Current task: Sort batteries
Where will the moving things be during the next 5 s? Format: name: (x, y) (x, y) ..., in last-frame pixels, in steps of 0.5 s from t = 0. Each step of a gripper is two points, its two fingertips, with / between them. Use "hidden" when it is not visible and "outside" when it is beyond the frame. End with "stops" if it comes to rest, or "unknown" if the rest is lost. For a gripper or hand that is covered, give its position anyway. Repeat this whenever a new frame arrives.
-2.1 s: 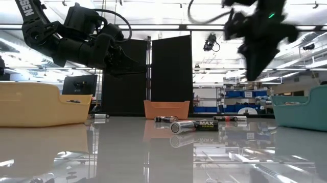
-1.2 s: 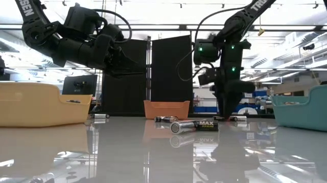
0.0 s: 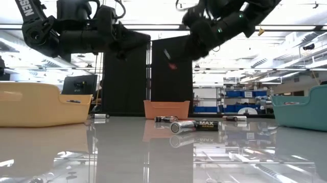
black battery with red end: (170, 59) (161, 33) (161, 30) (150, 29) (124, 29) (108, 29) hidden hidden hidden hidden hidden
robot's left gripper: (150, 40)/(150, 37) (157, 28)/(156, 21) (167, 24)/(167, 17) (166, 15)/(165, 13) (152, 10)/(151, 8) (89, 47)/(87, 44) (67, 101)/(64, 101) (65, 121)/(61, 122) (67, 116)/(60, 117) (94, 64)/(93, 63) (91, 85)/(91, 85)
robot's right gripper: (169, 60)/(169, 61) (161, 36)/(162, 37) (161, 34)/(161, 35) (160, 32)/(161, 34) (177, 42)/(178, 44) (180, 64)/(180, 64) (180, 66)/(180, 66) (181, 67)/(181, 67) (181, 67)/(181, 67) (182, 69)/(182, 69) (184, 71)/(184, 71)

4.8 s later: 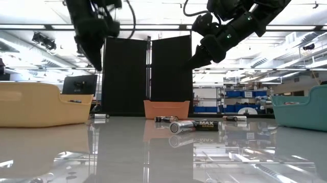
black and copper battery: (88, 116) (88, 116) (88, 116) hidden hidden (136, 71) (157, 58) (176, 44) (184, 35) (192, 26) (205, 24)
robot's left gripper: (99, 71)/(99, 71) (89, 98)/(92, 97) (85, 111)/(92, 109) (84, 118)/(92, 117) (80, 120)/(81, 120) (112, 91)/(113, 90) (164, 57)/(164, 55) (174, 41)/(174, 39) (185, 22)/(185, 20) (194, 24)/(194, 22) (194, 32)/(195, 26)
robot's right gripper: (183, 70)/(183, 70) (184, 72)/(184, 72) (184, 72)/(184, 72) (184, 72)/(184, 72) (185, 73)/(185, 73) (192, 73)/(192, 73) (190, 66)/(190, 66) (184, 30)/(183, 36) (185, 13)/(184, 21) (185, 14)/(185, 17) (188, 11)/(188, 14)

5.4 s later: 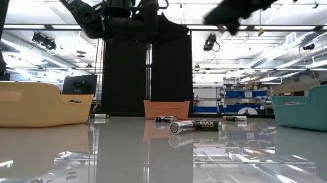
silver and black battery: (197, 124) (197, 124) (197, 124) (197, 124) (197, 124) (197, 124) (197, 124) (197, 124) (198, 117) (198, 110) hidden
robot's left gripper: (186, 34)/(187, 30) (178, 30)/(180, 26) (178, 32)/(180, 29) (178, 35)/(179, 32) (175, 45)/(176, 42) (169, 52)/(170, 50) (159, 57)/(159, 56) (158, 58)/(158, 58) (158, 60)/(158, 60) (158, 60)/(158, 59) (159, 49)/(159, 49)
robot's right gripper: (206, 21)/(206, 24) (290, 80)/(288, 82) (303, 113)/(299, 113) (306, 127)/(301, 126) (318, 122)/(305, 120) (287, 88)/(278, 88) (215, 85)/(214, 86) (216, 110)/(202, 111) (213, 126)/(201, 126) (209, 123)/(204, 123) (190, 83)/(188, 83)

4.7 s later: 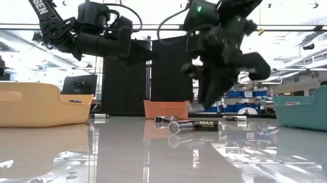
robot's left gripper: (159, 56)/(159, 56) (159, 47)/(160, 46) (159, 47)/(160, 47) (159, 48)/(160, 47) (159, 48)/(160, 47) (159, 55)/(159, 55) (155, 71)/(155, 71) stops
robot's right gripper: (206, 106)/(202, 106) (180, 89)/(179, 88) (174, 105)/(174, 105) (177, 114)/(176, 113) (183, 94)/(183, 94) (208, 91)/(208, 91) (180, 93)/(181, 94) (172, 108)/(176, 110) (172, 111)/(177, 113) (172, 112)/(177, 113) (171, 118)/(176, 119)

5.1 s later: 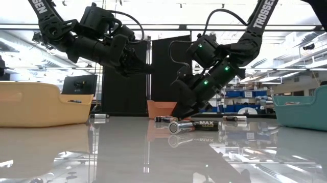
black battery with red end: (171, 119) (176, 85) (181, 52) (185, 18) (186, 9) (188, 7) (184, 7) hidden (67, 64) hidden hidden
robot's left gripper: (155, 71)/(155, 71) (157, 66)/(157, 65) (160, 41)/(160, 40) (169, 11)/(168, 7) (184, 3)/outside outside outside outside (100, 54)/(98, 51) (71, 99)/(69, 98) (74, 113)/(71, 113)
robot's right gripper: (172, 119)/(176, 120) (177, 117)/(179, 117) (184, 64)/(185, 66) (185, 18)/(186, 20) (186, 11)/(186, 13) (186, 9)/(187, 11) (186, 9)/(187, 16) (185, 31)/(188, 35) (187, 45)/(190, 47) (187, 49)/(190, 51) (187, 49)/(190, 51)

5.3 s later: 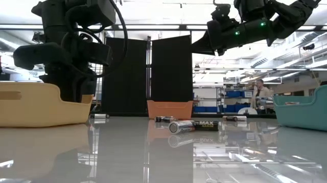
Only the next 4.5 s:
black MAX alkaline battery: (202, 126) (202, 126) (202, 126) (202, 126) (202, 126) (202, 126) (203, 125) (206, 124) (210, 122) (214, 121)
robot's left gripper: (75, 113)/(71, 113) (84, 87)/(82, 87) (150, 56)/(150, 56) (155, 69)/(155, 69) (161, 104)/(161, 103) (159, 93)/(161, 92) (110, 94)/(111, 95) (97, 104)/(99, 104) (94, 116)/(96, 117) (95, 118)/(95, 119)
robot's right gripper: (187, 49)/(190, 51) (188, 50)/(189, 51) (190, 57)/(190, 57) (193, 67)/(193, 67) (194, 69)/(194, 69) (195, 71)/(196, 71) (196, 73)/(197, 73) (197, 74)/(197, 74) (197, 74)/(197, 74) (208, 103)/(208, 103)

